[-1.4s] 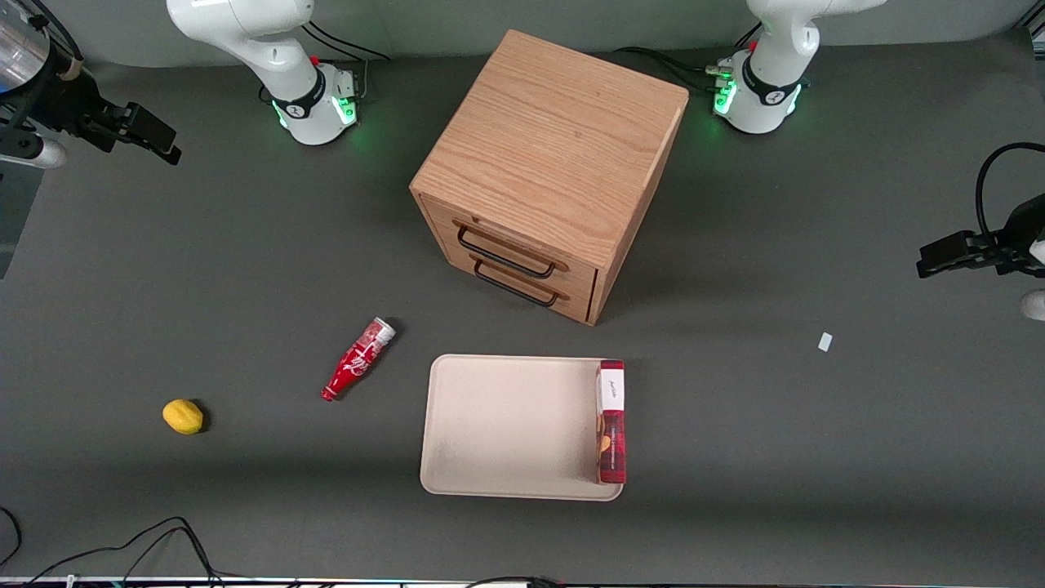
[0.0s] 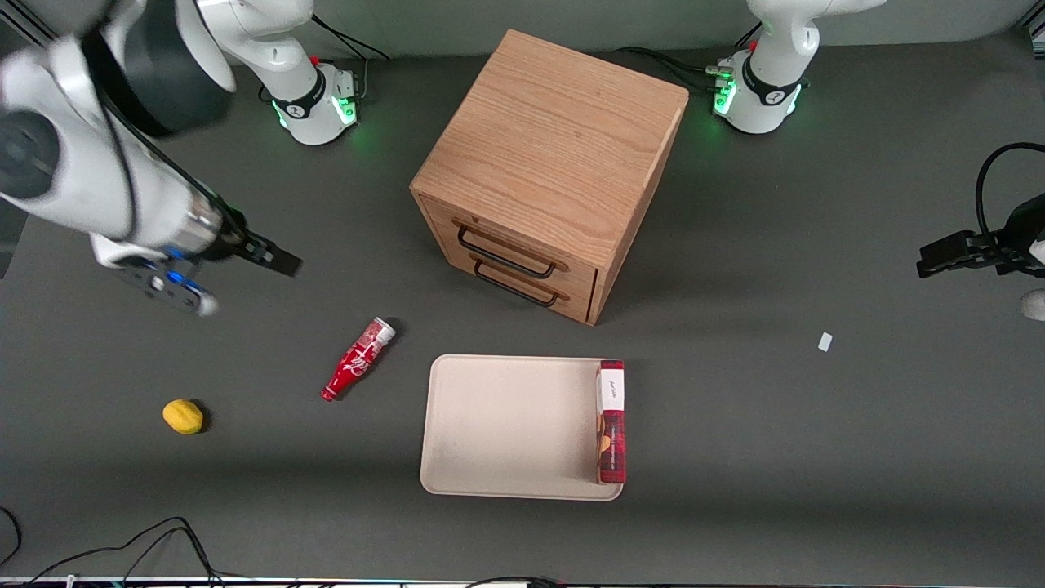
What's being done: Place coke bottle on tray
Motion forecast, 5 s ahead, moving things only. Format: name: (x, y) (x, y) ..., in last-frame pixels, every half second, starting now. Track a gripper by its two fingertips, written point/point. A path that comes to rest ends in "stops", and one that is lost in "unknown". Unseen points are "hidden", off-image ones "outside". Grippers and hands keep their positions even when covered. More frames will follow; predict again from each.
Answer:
red coke bottle: (359, 358) (359, 358) (359, 358) (359, 358) (357, 360) (314, 357) (341, 371) (380, 388) (420, 405) (442, 416) (453, 421)
gripper: (248, 241)/(297, 266) (329, 305)/(365, 335) (350, 325)/(381, 353) (353, 336)/(382, 363) (361, 348)/(378, 362) (318, 342)/(340, 355) (259, 306)/(288, 317) (312, 295)/(344, 301) (413, 379)/(439, 384) (448, 403)/(471, 407) (449, 410)/(472, 414)

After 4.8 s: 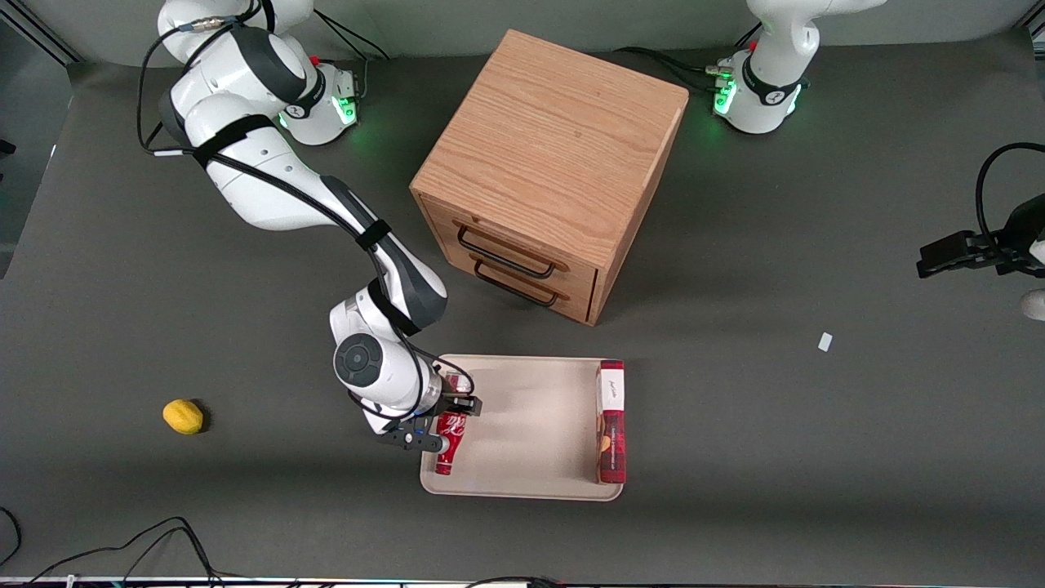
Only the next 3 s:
gripper: (450, 409)/(473, 412) (442, 410)/(477, 415) (435, 412)/(476, 419) (382, 399)/(432, 407) (261, 339)/(321, 348) (139, 236)/(204, 249) unknown

